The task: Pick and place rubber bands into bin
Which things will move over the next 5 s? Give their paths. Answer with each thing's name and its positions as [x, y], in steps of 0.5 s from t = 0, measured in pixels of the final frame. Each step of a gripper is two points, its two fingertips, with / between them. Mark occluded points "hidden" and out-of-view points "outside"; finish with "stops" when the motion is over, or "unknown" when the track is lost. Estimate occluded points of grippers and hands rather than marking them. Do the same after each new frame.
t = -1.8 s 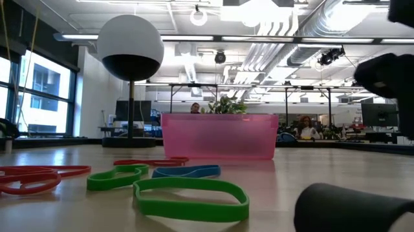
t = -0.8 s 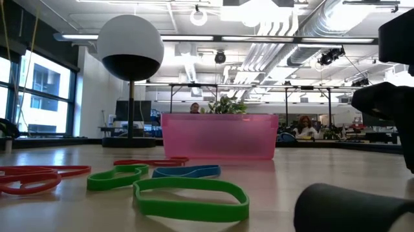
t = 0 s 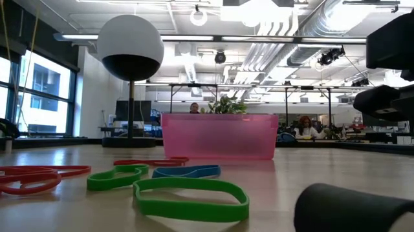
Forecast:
yellow rubber band: hidden [409, 162] [406, 157] [406, 156] [405, 155] [404, 155] [372, 139] [320, 111] [256, 85] [239, 98] [234, 121]
robot's right gripper: outside [398, 162]/[398, 162] [393, 154]/[393, 154] [394, 153]/[394, 153] [390, 152]/[390, 152] [389, 151]/[389, 151] [382, 148]/[382, 148] [320, 77]/[320, 77] [248, 35]/[248, 35] [225, 65]/[225, 65] [226, 97]/[226, 97]

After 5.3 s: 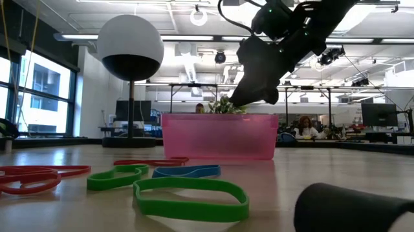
robot's left gripper: outside outside outside [147, 37]/[134, 34] [148, 51]/[137, 50] [153, 91]/[148, 91] [164, 112]/[160, 116] [168, 132]/[163, 138] [173, 155]/[170, 162] [164, 167]/[162, 172] [162, 171]/[162, 172]
robot's right gripper: [231, 101]/[233, 105] [238, 83]/[235, 96] [267, 68]/[257, 82] [318, 46]/[304, 58] [371, 48]/[352, 58] [411, 39]/[383, 51] [412, 89]/[393, 102] [397, 90]/[381, 102] [402, 94]/[386, 106] [397, 94]/[382, 106] [397, 96]/[382, 108]

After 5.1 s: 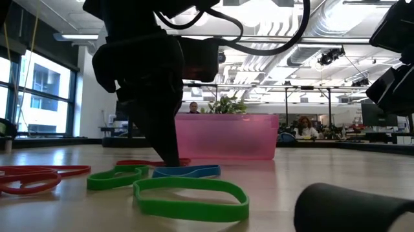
red rubber band: [155, 163] [158, 158] [163, 145] [202, 75] [212, 76] [206, 106] [207, 134] [207, 151] stops
robot's left gripper: [163, 171]/[163, 171] [171, 153]/[171, 153] [180, 119]/[180, 119] [210, 47]/[210, 47] [220, 54]/[220, 54] [209, 89]/[209, 89] [211, 104]/[211, 104] [223, 79]/[219, 75] [128, 47]/[110, 40] [51, 92]/[22, 90] [31, 142]/[2, 146]
robot's right gripper: [395, 96]/[381, 107] [393, 101]/[379, 111] [394, 104]/[380, 113] [390, 103]/[377, 113] [383, 102]/[372, 111] [385, 110]/[375, 118] [379, 110]/[370, 118] [381, 111]/[372, 119] [381, 115]/[371, 122] stops

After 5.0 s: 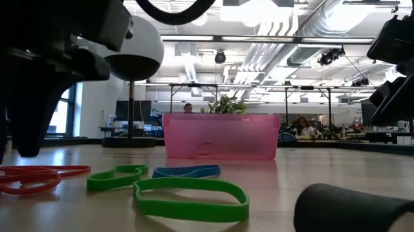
red rubber band: [45, 171] [45, 171] [45, 171] [45, 172] [46, 172] [49, 169] [86, 124] [123, 80] [175, 47] [212, 70] [224, 92]
robot's left gripper: [31, 142]/[2, 146] [30, 157]/[1, 163] [70, 124]/[50, 124] [59, 153]/[32, 155] [69, 159]/[40, 162] [56, 176]/[43, 178] [49, 143]/[48, 143] [114, 50]/[114, 50] outside [221, 37]/[221, 37] [229, 63]/[229, 63]
robot's right gripper: [384, 116]/[374, 123] [381, 115]/[371, 122] [375, 114]/[367, 120] [379, 115]/[370, 121] [374, 115]/[366, 121] [375, 119]/[367, 124] [376, 127]/[368, 131] [376, 126]/[368, 131] [375, 124]/[367, 128] [378, 122]/[370, 128] [378, 122]/[370, 128]

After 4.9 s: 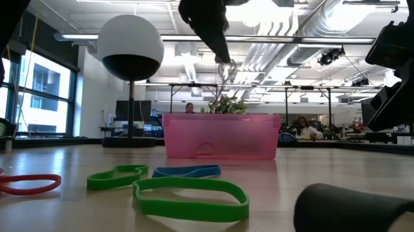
red rubber band: [223, 87] [227, 111] [224, 154] stops
red rubber band: [23, 185] [23, 185] [23, 185] [23, 185] [23, 185] [23, 185] [23, 185] [23, 185] [17, 183] [41, 147] [129, 84]
robot's left gripper: [228, 56]/[228, 56] [230, 82]/[230, 82] [226, 83]/[225, 83] [225, 59]/[221, 53] outside [47, 66]/[4, 59] outside [15, 153]/outside outside [4, 107]/[3, 107] [129, 2]/[129, 2]
robot's right gripper: [378, 122]/[370, 128] [378, 122]/[370, 129] [378, 123]/[370, 129] [381, 124]/[373, 130] [374, 123]/[366, 128] [374, 122]/[366, 128] [386, 125]/[376, 131] [379, 122]/[371, 129] [376, 121]/[367, 127] stops

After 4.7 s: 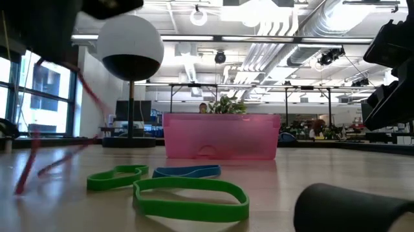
red rubber band: [59, 125] [175, 57] [197, 80] [218, 103] [210, 134] [191, 151] stops
blue rubber band: [187, 172] [187, 172] [187, 172] [187, 172] [187, 172] [187, 172] [186, 172] [185, 171] [188, 171] [195, 171] [199, 171]
robot's left gripper: [56, 53]/[56, 53] outside [217, 31]/[217, 31] [218, 70]/[218, 70] [218, 96]/[217, 96] [211, 86]/[203, 82] [199, 63]/[193, 52] [200, 120]/[202, 115] [184, 160]/[184, 162] [187, 159]/[186, 161] [215, 148]/[214, 148]
robot's right gripper: [374, 121]/[366, 127] [374, 121]/[365, 126] [374, 121]/[366, 127] [372, 121]/[365, 127] [371, 121]/[365, 128] [375, 123]/[368, 129] [369, 122]/[362, 128] [373, 120]/[366, 127] [378, 131]/[369, 136] [378, 134]/[370, 139] [378, 134]/[370, 140]

